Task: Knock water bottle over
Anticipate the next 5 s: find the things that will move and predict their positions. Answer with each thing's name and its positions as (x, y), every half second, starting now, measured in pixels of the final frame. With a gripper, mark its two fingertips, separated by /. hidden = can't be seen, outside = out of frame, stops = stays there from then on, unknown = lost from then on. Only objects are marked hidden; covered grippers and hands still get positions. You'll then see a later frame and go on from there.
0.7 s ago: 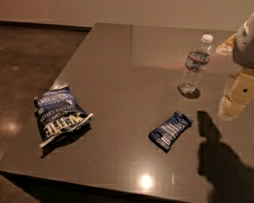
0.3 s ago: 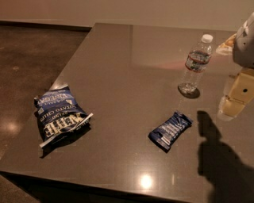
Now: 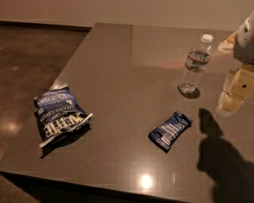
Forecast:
clear plastic water bottle: (196, 65) (196, 65) (196, 65) (196, 65) (196, 65) (196, 65) (196, 65) (196, 65) (197, 62) (197, 57) (191, 54)
robot gripper: (222, 112)/(219, 48) (213, 95)/(222, 40) (204, 83)/(221, 36) (196, 76)/(217, 35) (189, 74)/(210, 36) (185, 73)/(204, 39) (183, 72)/(199, 42) (181, 68)/(194, 47) (182, 62)/(190, 50) (182, 57)/(189, 45) (176, 57)/(181, 44)

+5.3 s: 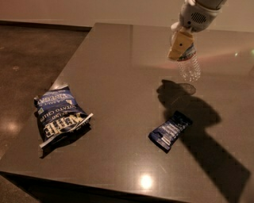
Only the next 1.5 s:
clear plastic water bottle: (185, 54) (181, 59) (177, 64) (175, 67)
robot gripper: (171, 58)/(175, 45) (166, 63)/(170, 49) (162, 69)/(166, 54) (159, 72)/(163, 57)

